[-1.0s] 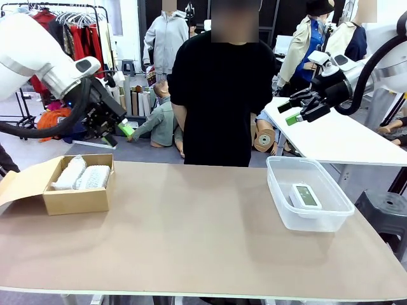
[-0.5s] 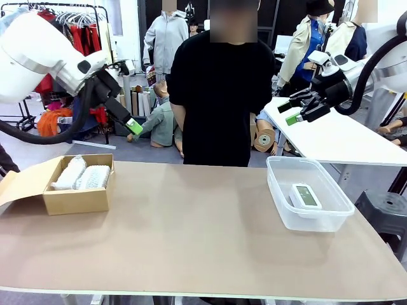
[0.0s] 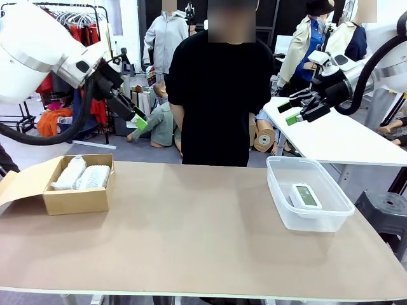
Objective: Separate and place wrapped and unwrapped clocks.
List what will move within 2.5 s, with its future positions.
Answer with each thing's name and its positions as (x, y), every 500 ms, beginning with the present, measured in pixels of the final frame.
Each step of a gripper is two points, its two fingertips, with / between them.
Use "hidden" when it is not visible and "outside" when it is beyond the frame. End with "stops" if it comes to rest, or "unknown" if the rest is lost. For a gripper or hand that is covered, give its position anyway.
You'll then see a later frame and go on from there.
robot's left gripper: (145, 126)/(144, 116) (145, 129)/(143, 118) (134, 132)/(138, 119) (121, 121)/(126, 107) (117, 116)/(120, 103) (118, 116)/(121, 103)

